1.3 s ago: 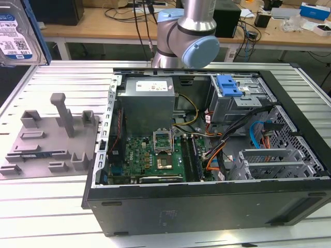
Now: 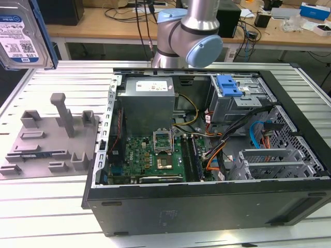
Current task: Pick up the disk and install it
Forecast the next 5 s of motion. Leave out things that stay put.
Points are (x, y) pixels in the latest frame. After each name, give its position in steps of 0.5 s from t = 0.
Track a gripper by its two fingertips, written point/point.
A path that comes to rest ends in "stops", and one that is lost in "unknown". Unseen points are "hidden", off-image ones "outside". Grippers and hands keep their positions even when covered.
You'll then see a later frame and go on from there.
hard disk in blue caddy: (11, 26) (16, 30) (20, 35) (24, 39) (28, 43) (33, 47) (41, 51) (52, 53) (62, 55) (70, 57) (80, 60)
gripper: outside outside outside (1, 17)/outside (5, 21)/outside (6, 24)/outside (15, 27)/(9, 34) (29, 29)/(23, 37) (39, 31)/(33, 39) (47, 33)/(43, 41) (57, 35)/(52, 43)

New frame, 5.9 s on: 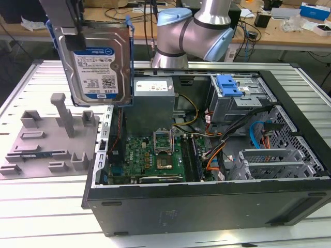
hard disk in blue caddy: (95, 64) (105, 66) (117, 69) (128, 71) (140, 74) (153, 78) (167, 83) (182, 87) (197, 92) (214, 95) (228, 97)
gripper: (73, 39)/(70, 48) (84, 41)/(82, 50) (95, 43)/(93, 53) (106, 46)/(104, 55) (117, 49)/(117, 59) (131, 52)/(131, 63) (145, 57)/(146, 68) (160, 61)/(162, 73) (175, 66)/(178, 78) (194, 69)/(199, 82) (210, 71)/(216, 84)

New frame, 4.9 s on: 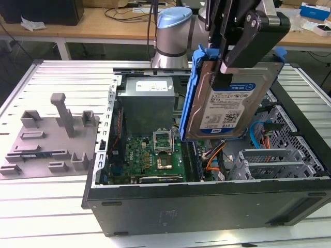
hard disk in blue caddy: (228, 97) (228, 97) (228, 97) (229, 97) (229, 97) (229, 97) (230, 98) (230, 99) (231, 99) (231, 99) (234, 99)
gripper: (208, 71)/(214, 84) (210, 71)/(216, 84) (211, 71)/(217, 84) (211, 71)/(217, 84) (211, 71)/(217, 84) (211, 72)/(217, 84) (212, 71)/(219, 84) (213, 74)/(217, 87) stops

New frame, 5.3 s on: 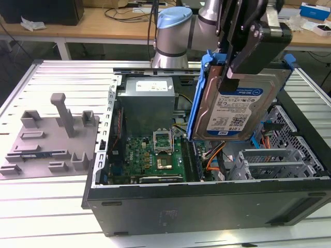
hard disk in blue caddy: (236, 99) (244, 99) (252, 100) (259, 101) (267, 102) (274, 104) (281, 105) (289, 107) (300, 109) (307, 111) (307, 111)
gripper: (217, 75)/(221, 88) (225, 76)/(231, 88) (234, 76)/(241, 89) (243, 77)/(250, 90) (251, 78)/(259, 91) (260, 80)/(269, 93) (267, 82)/(277, 95) (276, 84)/(286, 97) (286, 85)/(297, 99) (297, 87)/(309, 100) (299, 88)/(311, 101)

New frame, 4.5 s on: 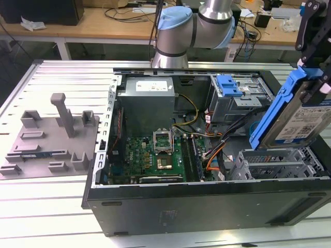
hard disk in blue caddy: (307, 111) (307, 111) (307, 111) (306, 112) (305, 112) (305, 113) (303, 114) (301, 114) stops
gripper: (297, 87)/(309, 100) (299, 88)/(311, 101) (298, 88)/(309, 101) (297, 88)/(307, 102) (296, 89)/(307, 102) (296, 90)/(306, 103) (292, 91)/(302, 104) stops

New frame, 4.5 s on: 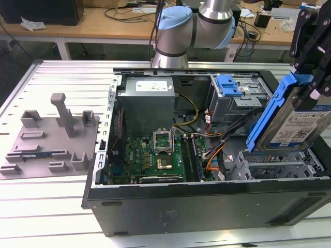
hard disk in blue caddy: (302, 115) (301, 116) (301, 116) (300, 117) (300, 118) (299, 119) (299, 120) (298, 121) (298, 122) stops
gripper: (292, 93)/(302, 106) (292, 93)/(302, 106) (292, 94)/(301, 107) (291, 95)/(301, 108) (291, 96)/(300, 109) (291, 97)/(300, 110) (290, 98)/(300, 111) (290, 100)/(299, 113) (289, 101)/(298, 114) stops

